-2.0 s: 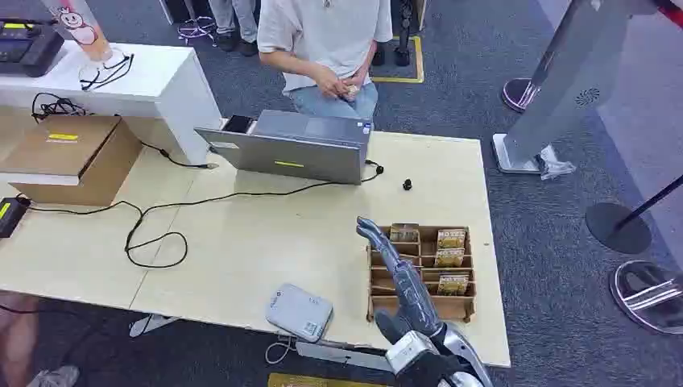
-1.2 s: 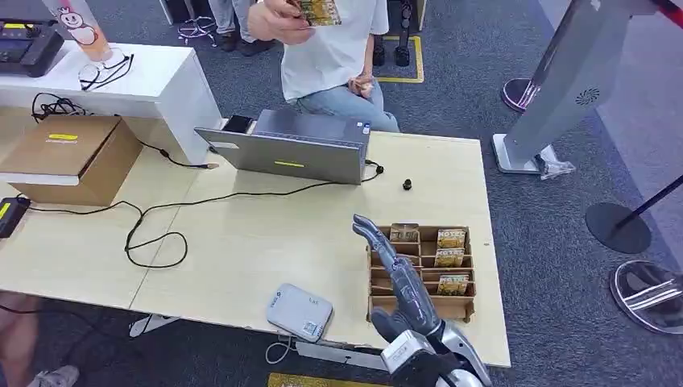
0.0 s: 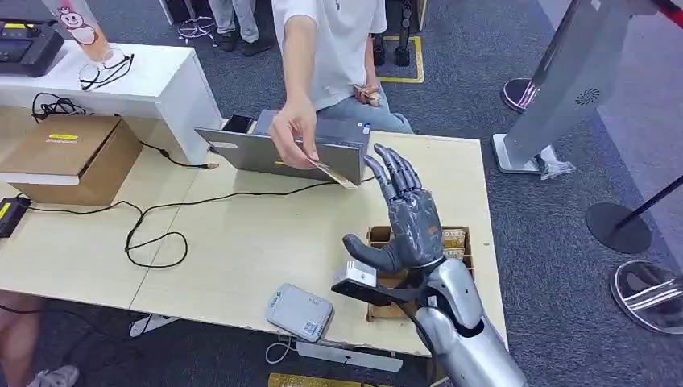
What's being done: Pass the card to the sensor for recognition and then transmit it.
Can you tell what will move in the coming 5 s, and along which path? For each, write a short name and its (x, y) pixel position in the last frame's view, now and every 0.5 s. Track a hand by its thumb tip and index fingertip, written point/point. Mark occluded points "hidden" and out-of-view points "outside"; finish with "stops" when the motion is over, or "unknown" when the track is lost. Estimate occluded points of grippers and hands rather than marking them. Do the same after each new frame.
yellow printed hotel card: (332, 173) (334, 198) (333, 206) (335, 202) (335, 201) (333, 202) (309, 230) (291, 259) (277, 289) (281, 294) (285, 300)
robot hand: (347, 238)/(366, 158) (336, 232)/(362, 157) (339, 225)/(356, 164) (346, 212)/(347, 177) (348, 206)/(344, 186) (346, 203)/(345, 191) (324, 227)/(323, 213) (307, 253)/(304, 237) (291, 280)/(288, 264) (293, 288)/(290, 271) (295, 295)/(291, 278)
human hand on the left: (315, 159)/(308, 166) (318, 185)/(311, 191) (316, 195)/(307, 199) (318, 195)/(307, 200) (328, 151)/(308, 162) (345, 77)/(308, 97) (339, 103)/(320, 117) (339, 113)/(326, 125) stops
human hand on the right: (356, 89)/(365, 101) (356, 88)/(365, 100) (355, 87)/(364, 98) (355, 87)/(364, 98) (355, 87)/(363, 99) (353, 88)/(362, 101) (343, 88)/(349, 102) (336, 88)/(341, 103) (333, 90)/(336, 104) (340, 86)/(344, 100) (346, 83)/(352, 96)

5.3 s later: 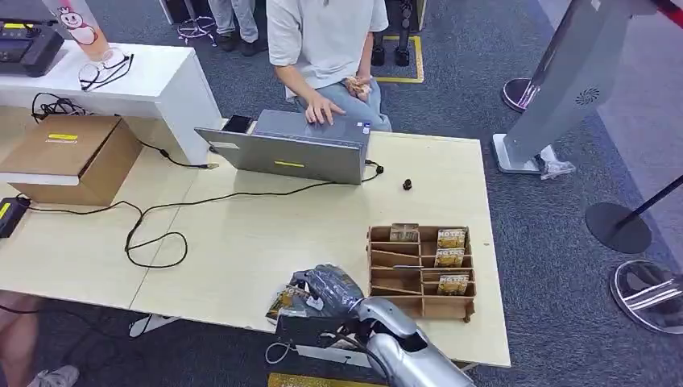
yellow printed hotel card: (287, 304) (288, 304) (291, 305) (290, 308) (288, 310) (287, 312) (281, 305) (269, 308) (271, 317) (282, 328) (289, 339)
robot hand: (296, 299)/(292, 282) (296, 300)/(292, 284) (297, 300)/(292, 286) (295, 303)/(291, 288) (293, 307)/(290, 291) (293, 308)/(290, 292) (288, 302)/(284, 286) (279, 303)/(276, 287) (283, 312)/(280, 294) (294, 322)/(291, 303) (301, 332)/(297, 312)
human hand on the right: (350, 81)/(356, 94) (343, 85)/(350, 99) (339, 87)/(344, 102) stops

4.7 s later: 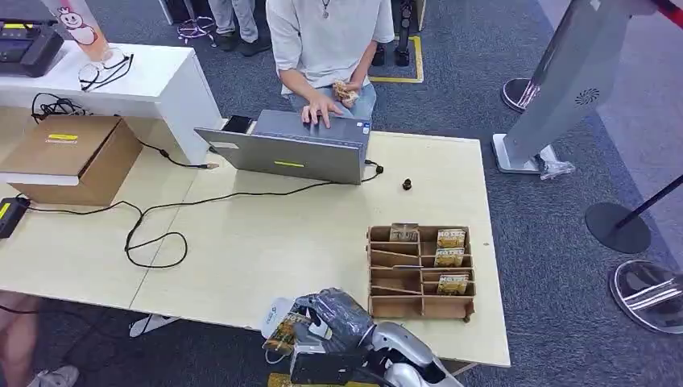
yellow printed hotel card: (286, 334) (291, 341) (296, 342) (297, 346) (299, 350) (301, 353) (306, 353) (307, 346) (309, 343) (306, 353) (308, 351)
robot hand: (298, 326)/(295, 307) (303, 334)/(299, 315) (306, 336)/(302, 317) (308, 340)/(303, 322) (309, 344)/(304, 326) (310, 348)/(306, 330) (315, 350)/(309, 334) (317, 344)/(312, 329) (318, 341)/(314, 326) (316, 349)/(311, 334) (318, 347)/(314, 332)

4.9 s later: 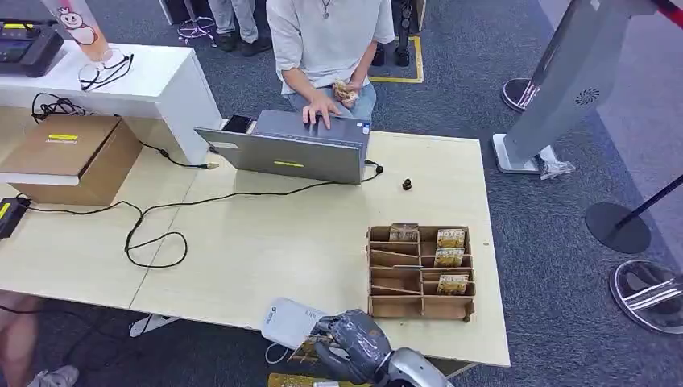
yellow printed hotel card: (307, 351) (309, 352) (312, 344) (312, 340) (307, 339) (302, 338) (293, 335) (284, 330) (276, 326) (273, 319) (271, 315)
robot hand: (318, 346)/(314, 331) (319, 350)/(314, 336) (319, 344)/(314, 330) (317, 340)/(312, 327) (312, 339)/(306, 327) (307, 339)/(301, 327) (300, 335)/(293, 322) (292, 330)/(284, 316) (284, 325)/(276, 310) (277, 318)/(270, 303) (272, 315)/(264, 299)

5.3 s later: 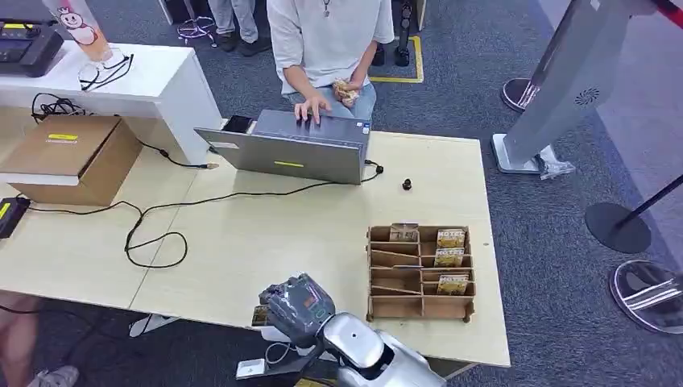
yellow printed hotel card: (271, 315) (271, 307) (276, 299) (279, 304) (278, 305) (277, 306) (281, 311) (284, 316) (277, 318) (269, 319) (258, 311)
robot hand: (271, 315)/(263, 299) (271, 307)/(260, 290) (276, 299)/(264, 282) (280, 303)/(266, 285) (279, 303)/(264, 286) (279, 303)/(263, 286) (281, 307)/(264, 291) (283, 311)/(266, 295) (277, 313)/(261, 297) (271, 315)/(255, 299) (260, 308)/(244, 292)
human hand on the left: (330, 109)/(318, 123) (334, 110)/(323, 124) (338, 109)/(329, 124) (345, 93)/(341, 104) (353, 88)/(354, 99) (361, 83)/(366, 94) (359, 81)/(363, 92) (357, 78)/(361, 91) (356, 82)/(358, 96) stops
human hand on the right: (339, 87)/(345, 102) (338, 87)/(344, 102) (340, 87)/(346, 102) (341, 86)/(347, 99) (346, 83)/(350, 98) (350, 80)/(353, 97) (349, 77)/(350, 97) (349, 74)/(347, 97) (350, 77)/(347, 99) stops

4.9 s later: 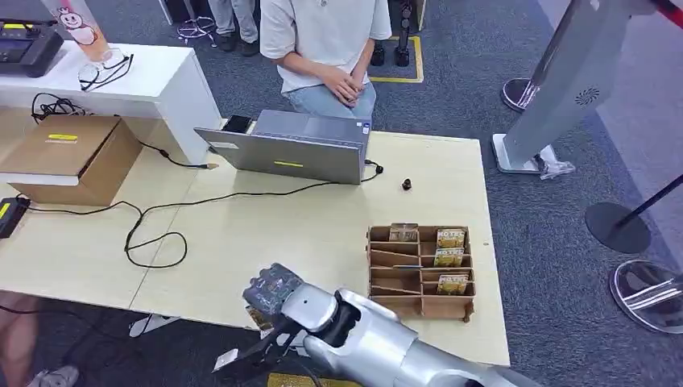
yellow printed hotel card: (263, 317) (239, 286) (260, 235) (280, 184) (294, 145) (297, 124) (300, 104) (324, 95) (348, 87) (353, 88) (358, 90)
robot hand: (265, 313)/(248, 298) (243, 286)/(227, 268) (267, 237)/(258, 220) (291, 187)/(289, 172) (309, 158)/(310, 136) (319, 160)/(317, 117) (329, 163)/(323, 98) (319, 188)/(311, 121) (308, 213)/(299, 143) (338, 233)/(329, 165) (367, 253)/(359, 187)
human hand on the left: (357, 86)/(356, 101) (357, 90)/(357, 103) (330, 88)/(323, 108) (302, 86)/(289, 112) (286, 87)/(275, 115) (289, 93)/(292, 114) (291, 98)/(309, 112) (319, 89)/(328, 102) (346, 79)/(347, 91) (349, 81)/(348, 92) (353, 82)/(350, 92)
human hand on the right: (350, 79)/(348, 101) (350, 82)/(350, 102) (351, 85)/(354, 102) (353, 87)/(357, 102) (356, 88)/(362, 100) (362, 86)/(368, 97) (368, 83)/(375, 94) (358, 83)/(362, 95) (348, 82)/(349, 96) (351, 83)/(354, 96) (355, 83)/(358, 96)

